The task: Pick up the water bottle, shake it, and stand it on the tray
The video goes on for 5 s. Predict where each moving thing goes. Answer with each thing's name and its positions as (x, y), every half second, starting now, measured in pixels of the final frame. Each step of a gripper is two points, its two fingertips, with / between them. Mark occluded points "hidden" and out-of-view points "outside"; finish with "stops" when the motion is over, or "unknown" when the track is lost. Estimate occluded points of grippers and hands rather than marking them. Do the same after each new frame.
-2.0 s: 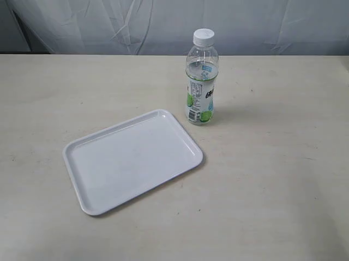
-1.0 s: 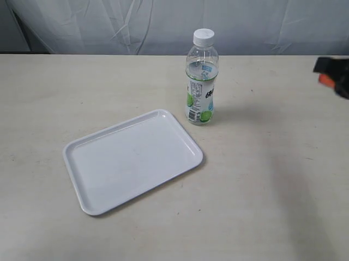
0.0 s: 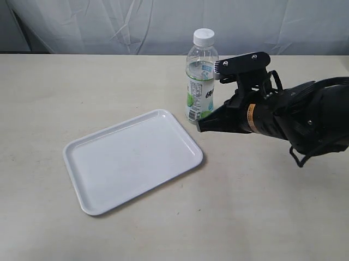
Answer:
clear water bottle with white cap: (201, 78) (201, 78) (201, 78) (201, 78) (201, 78) (200, 78) (199, 78) (180, 78) (128, 76) (166, 77) (154, 69)
robot's right gripper: (225, 111)/(225, 111) (216, 114)/(225, 112) (201, 95)/(250, 83) (178, 88)/(223, 78) (173, 86)/(216, 76) (178, 86)/(220, 76) (184, 85)/(211, 79) (171, 85)/(198, 76) (129, 71)/(161, 56) (143, 101)/(172, 81) (142, 89)/(175, 77)

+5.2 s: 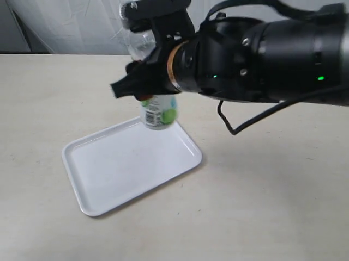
clear water bottle with white cap: (149, 66) (144, 48) (153, 74) (175, 93) (164, 80) (149, 85) (156, 93) (155, 102) (173, 93) (168, 96) (157, 103)
robot's right gripper: (131, 72)/(166, 58) (137, 98)/(173, 82) (141, 93)/(178, 77) (170, 100)/(203, 81) (143, 82)/(179, 70) (172, 89)/(206, 84) (139, 70)/(171, 58) (135, 116)/(166, 99) (137, 115)/(168, 98) (148, 111)/(178, 96) (151, 118)/(182, 107)

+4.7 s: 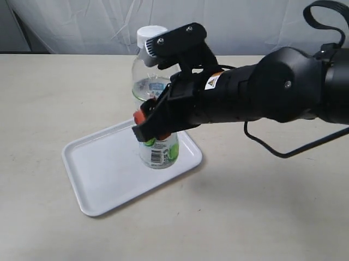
clear water bottle with white cap: (156, 101) (157, 105) (168, 95) (149, 67) (151, 82) (146, 96) (137, 108) (130, 116) (130, 111) stops
robot's right gripper: (141, 116)/(170, 97) (151, 100)/(183, 91) (142, 119)/(171, 100) (117, 103)/(151, 83) (126, 94)/(159, 72) (127, 113)/(157, 95) (113, 127)/(139, 108) (114, 131)/(141, 111) (121, 145)/(151, 125) (138, 162)/(147, 156) (151, 167)/(151, 167)

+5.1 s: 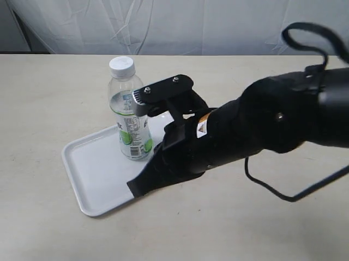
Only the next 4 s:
robot's right gripper: (152, 168)/(152, 168) (166, 194)/(166, 194) (204, 129)/(204, 129) outside outside outside stops

